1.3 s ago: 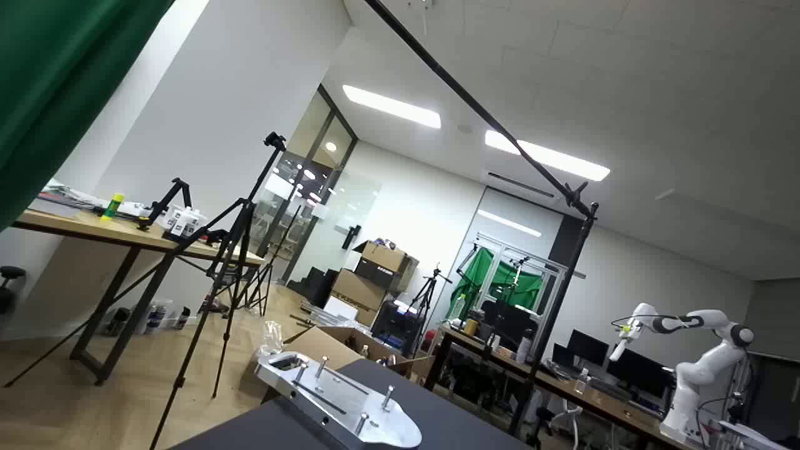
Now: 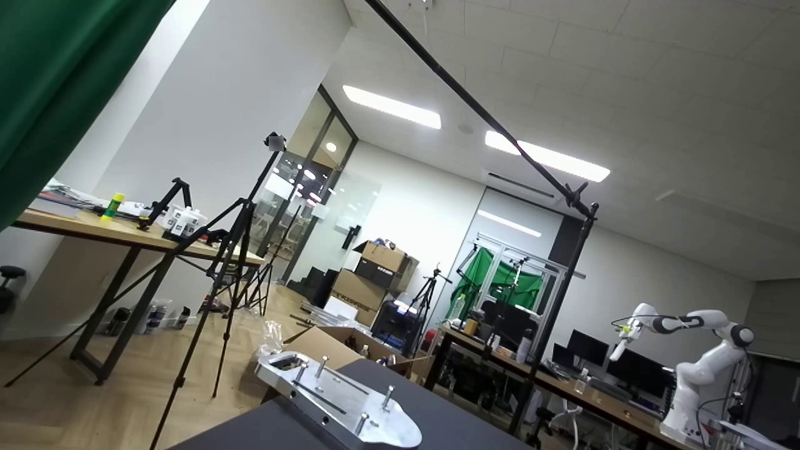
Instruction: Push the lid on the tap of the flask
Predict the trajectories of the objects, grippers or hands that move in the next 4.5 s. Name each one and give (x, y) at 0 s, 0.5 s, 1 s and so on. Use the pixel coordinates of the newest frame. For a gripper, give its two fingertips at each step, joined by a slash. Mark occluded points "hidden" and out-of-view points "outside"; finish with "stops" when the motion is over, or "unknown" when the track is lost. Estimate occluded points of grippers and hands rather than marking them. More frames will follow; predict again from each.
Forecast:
black robot gripper: outside outside outside (771, 416)/(779, 418) (762, 428)/(771, 431) (759, 432)/(768, 435) (762, 431)/(771, 434) (771, 428)/(780, 431) outside outside

